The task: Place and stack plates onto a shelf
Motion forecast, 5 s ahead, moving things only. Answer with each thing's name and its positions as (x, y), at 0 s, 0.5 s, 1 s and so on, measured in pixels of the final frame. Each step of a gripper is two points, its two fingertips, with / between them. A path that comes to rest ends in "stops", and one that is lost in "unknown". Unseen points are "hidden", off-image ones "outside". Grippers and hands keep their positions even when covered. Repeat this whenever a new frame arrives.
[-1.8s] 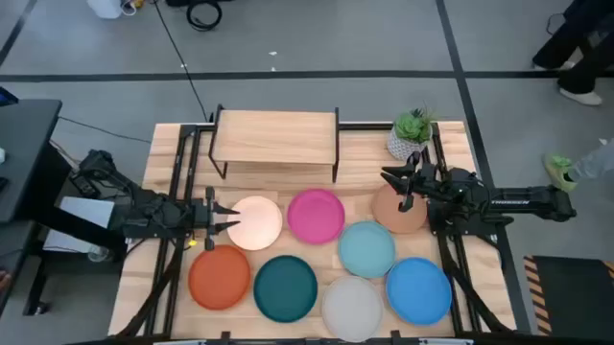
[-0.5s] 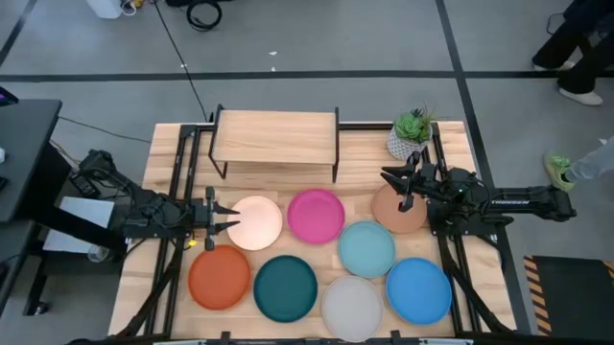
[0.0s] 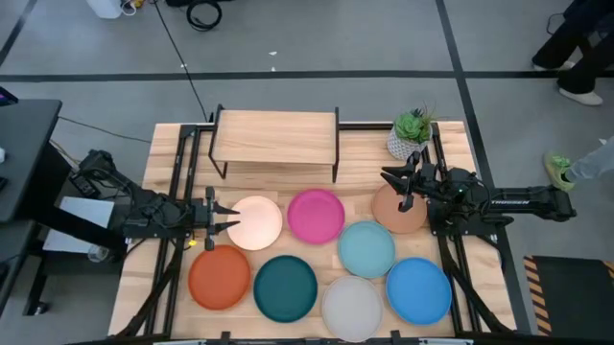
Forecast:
tan plate: (400, 208) (400, 208) (400, 208) (400, 208) (400, 208) (400, 208) (400, 208) (400, 208) (395, 209) (390, 211) (385, 205)
robot's left gripper: (240, 213)/(240, 221) (240, 213)/(240, 221) (240, 210)/(240, 217) (239, 224)/(237, 233) (237, 212)/(236, 220) (229, 193)/(229, 202) (241, 202)/(242, 217) (237, 210)/(235, 227) (234, 209)/(233, 226) stops
robot's right gripper: (380, 172)/(381, 168) (380, 172)/(381, 168) (380, 172)/(381, 168) (383, 170)/(384, 166) (378, 176)/(378, 173) (367, 186)/(368, 184) (378, 188)/(379, 181) (386, 190)/(386, 183) (387, 190)/(386, 183) (387, 187)/(387, 187) (389, 180)/(389, 180)

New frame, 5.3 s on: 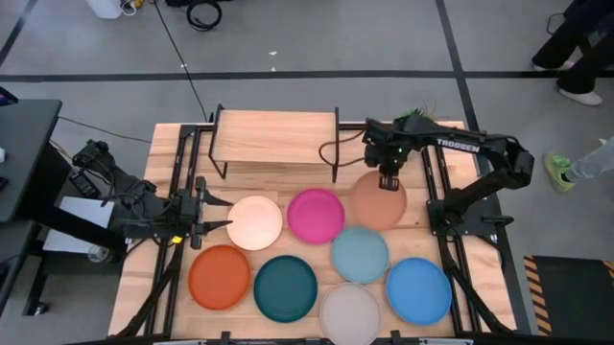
tan plate: (378, 200) (330, 172) (315, 147) (306, 131) (305, 134) stops
robot's right gripper: (383, 176)/(383, 176) (343, 149)/(344, 148) (318, 118)/(318, 118) (324, 116)/(325, 115) (328, 115)/(331, 112) (328, 145)/(329, 141) (328, 212)/(328, 207) (358, 233)/(358, 227) (366, 232)/(367, 224) (367, 227)/(367, 224) (369, 222)/(369, 221)

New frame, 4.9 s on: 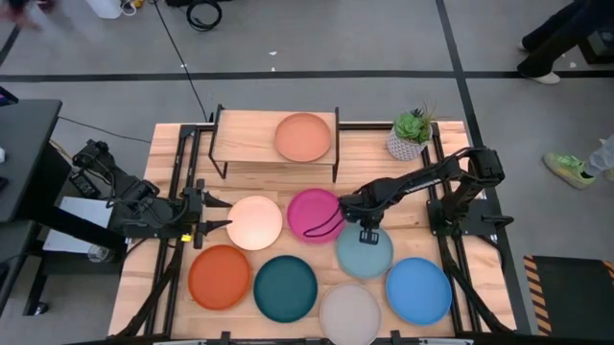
light teal plate: (365, 250) (361, 237) (342, 203) (324, 168) (305, 134) stops
robot's left gripper: (233, 206)/(233, 221) (233, 206)/(233, 221) (233, 206)/(233, 221) (233, 207)/(233, 222) (233, 207)/(233, 222) (233, 207)/(233, 222) (235, 216)/(234, 231) (245, 238)/(243, 253) (226, 254)/(227, 265) (234, 269)/(235, 281) (235, 294)/(239, 306)
robot's right gripper: (368, 224)/(368, 223) (364, 210)/(364, 210) (335, 150)/(335, 150) (320, 113)/(320, 113) (319, 113)/(320, 111) (319, 113)/(321, 110) (317, 179)/(317, 174) (324, 219)/(324, 214) (331, 230)/(331, 225) (331, 225)/(332, 221) (331, 219)/(332, 214)

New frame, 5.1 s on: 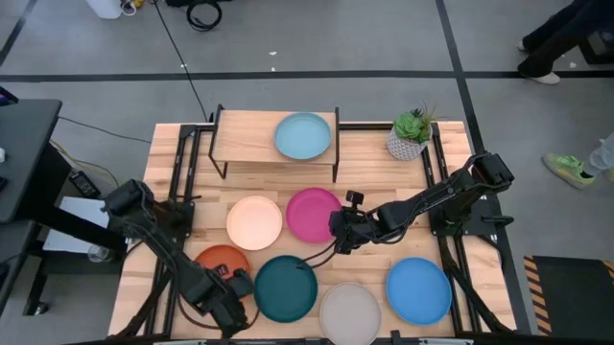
orange plate: (221, 276) (219, 275) (217, 274) (211, 271) (215, 247) (253, 186) (252, 150) (240, 134) (244, 129) stops
robot's left gripper: (235, 297)/(239, 309) (231, 295)/(236, 305) (227, 297)/(231, 304) (222, 300)/(222, 301) (221, 281)/(222, 282) (257, 219)/(257, 220) (244, 161)/(244, 162) (233, 161)/(233, 162) (236, 153)/(235, 154) stops
robot's right gripper: (331, 220)/(332, 215) (328, 222)/(328, 217) (326, 222)/(327, 217) (326, 222)/(327, 217) (326, 225)/(327, 220) (327, 230)/(328, 225) (326, 231)/(326, 226) (323, 232)/(324, 226) stops

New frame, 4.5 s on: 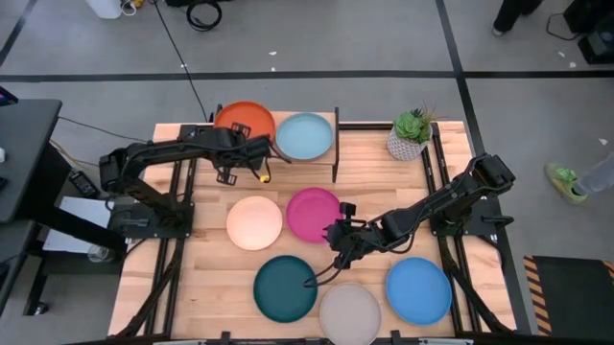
dark teal plate: (285, 288) (285, 288) (285, 288) (285, 288) (285, 288) (285, 288) (284, 287) (282, 284) (280, 282) (278, 281) (259, 208)
robot's left gripper: (236, 153)/(236, 154) (237, 155)/(237, 156) (238, 160)/(238, 161) (233, 151)/(232, 160) (248, 188)/(247, 199) (258, 279)/(253, 290) (264, 304)/(259, 314) (266, 308)/(260, 317) (261, 305)/(260, 307) (262, 306)/(262, 307) (254, 241)/(254, 242)

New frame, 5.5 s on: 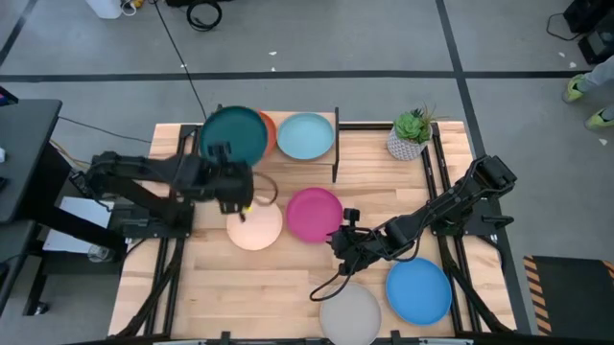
dark teal plate: (233, 139) (238, 137) (242, 136) stops
cream plate: (254, 222) (254, 222) (254, 222) (254, 222) (254, 222) (254, 222) (254, 222) (259, 224) (265, 227) (286, 192) (304, 137)
robot's left gripper: (239, 171)/(240, 172) (248, 157)/(248, 158) (252, 154)/(253, 158) (255, 154)/(256, 166) (255, 232)/(256, 242) (256, 253)/(258, 263) (259, 246)/(260, 256) (258, 245)/(258, 251) (260, 252)/(260, 253) (286, 224)/(286, 225) (302, 167)/(302, 168)

